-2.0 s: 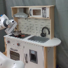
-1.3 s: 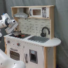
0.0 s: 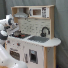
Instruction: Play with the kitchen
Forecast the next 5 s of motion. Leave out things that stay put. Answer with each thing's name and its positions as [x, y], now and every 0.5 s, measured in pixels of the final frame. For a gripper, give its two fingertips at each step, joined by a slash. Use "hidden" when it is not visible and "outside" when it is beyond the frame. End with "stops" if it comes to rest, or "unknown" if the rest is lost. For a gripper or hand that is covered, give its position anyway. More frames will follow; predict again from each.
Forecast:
gripper: [17, 34]/[13, 36] [16, 33]/[12, 35] [15, 30]/[11, 32] [14, 28]/[10, 31] [13, 26]/[9, 30] [11, 25]/[7, 29] [9, 24]/[5, 29] [6, 25]/[3, 30] [4, 27]/[1, 32] [3, 29]/[1, 35] [1, 30]/[0, 36]

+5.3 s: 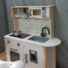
gripper: [0, 31]/outside [0, 33]/[1, 38] [1, 34]/[2, 39] [2, 35]/[3, 39] [2, 35]/[4, 39] [2, 35]/[4, 39] [2, 36]/[5, 39] [2, 36]/[5, 39] [3, 37]/[6, 40] [3, 38]/[7, 41] [3, 39]/[8, 41]

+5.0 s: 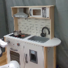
gripper: [3, 39]/[8, 41] [4, 40]/[8, 42] [5, 41]/[9, 43] [7, 42]/[12, 44] [10, 43]/[15, 44] [9, 44]/[14, 44] [9, 43]/[14, 43] [13, 43]/[17, 44] [16, 45]/[20, 46] [15, 42]/[19, 43] [13, 42]/[17, 44]

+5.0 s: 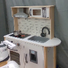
gripper: [13, 42]/[17, 44] [11, 42]/[15, 44] [11, 43]/[15, 46] [11, 44]/[14, 48] [10, 45]/[14, 49] [10, 44]/[13, 49] [10, 44]/[13, 49] [11, 44]/[13, 49] [11, 44]/[13, 50] [12, 45]/[13, 51] [13, 46]/[13, 52]

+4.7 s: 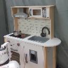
gripper: [12, 45]/[13, 51] [14, 47]/[14, 52] [17, 48]/[16, 54] [17, 48]/[16, 54] [15, 44]/[15, 50] [11, 41]/[11, 46] [9, 40]/[10, 45] [8, 40]/[10, 45] [9, 39]/[11, 45] [8, 39]/[11, 44] [7, 38]/[11, 43]

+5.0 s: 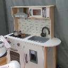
gripper: [7, 38]/[11, 43] [6, 38]/[10, 42] [6, 38]/[10, 42] [7, 40]/[11, 42] [7, 42]/[11, 43] [7, 42]/[11, 43] [3, 40]/[7, 41] [2, 37]/[6, 38] [4, 32]/[8, 34] [4, 28]/[8, 32] [4, 26]/[7, 31]

